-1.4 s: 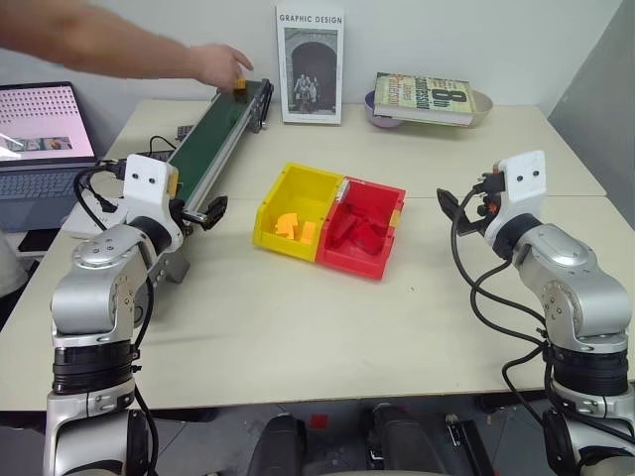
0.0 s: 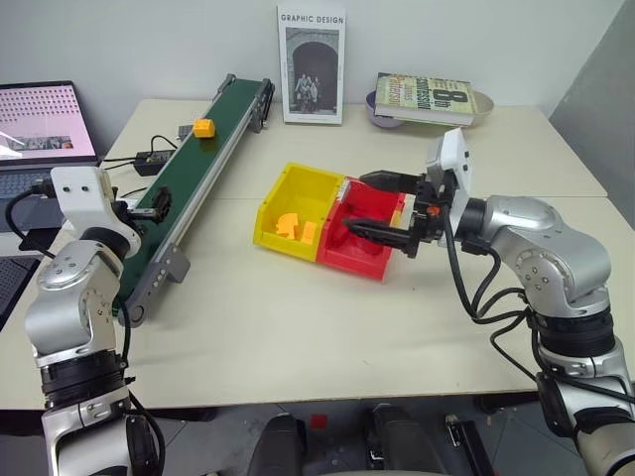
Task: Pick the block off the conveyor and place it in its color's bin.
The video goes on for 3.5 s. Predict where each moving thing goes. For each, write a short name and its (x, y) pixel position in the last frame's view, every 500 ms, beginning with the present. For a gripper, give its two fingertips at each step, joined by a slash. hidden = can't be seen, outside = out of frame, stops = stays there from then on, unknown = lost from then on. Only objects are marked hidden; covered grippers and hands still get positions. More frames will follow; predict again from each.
yellow-orange toy block: (203, 128) (187, 151) (168, 175) (146, 205) (137, 228) (204, 219) (271, 209) (311, 204)
left gripper: (99, 184)/(166, 187) (112, 187)/(177, 193) (118, 188)/(179, 194) (119, 196)/(169, 199) (122, 216)/(154, 219) (181, 193)/(211, 206) (240, 170)/(268, 193) (261, 170)/(286, 201)
right gripper: (342, 222)/(359, 178) (339, 227)/(356, 179) (338, 229)/(355, 180) (340, 225)/(357, 177) (347, 219)/(366, 174) (363, 226)/(387, 182) (379, 232)/(408, 190) (394, 229)/(426, 189)

